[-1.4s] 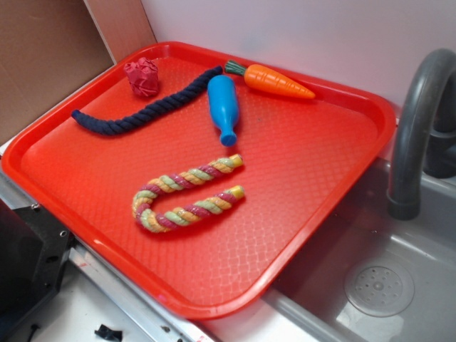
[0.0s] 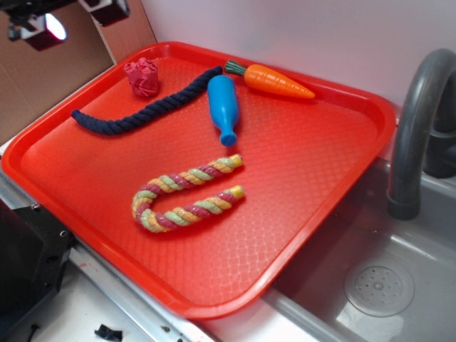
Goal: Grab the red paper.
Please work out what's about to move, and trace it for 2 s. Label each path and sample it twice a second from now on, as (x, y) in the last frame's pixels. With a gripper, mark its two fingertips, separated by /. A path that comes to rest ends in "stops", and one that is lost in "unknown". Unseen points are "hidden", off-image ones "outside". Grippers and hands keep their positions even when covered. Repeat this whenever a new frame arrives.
crumpled red paper: (142, 77) (142, 77) (142, 77) (142, 77) (132, 72)
robot's right gripper: (65, 38)/(116, 18) (100, 57)/(145, 40) (114, 67)/(156, 52) (129, 81)/(170, 68) (134, 78)/(163, 68)

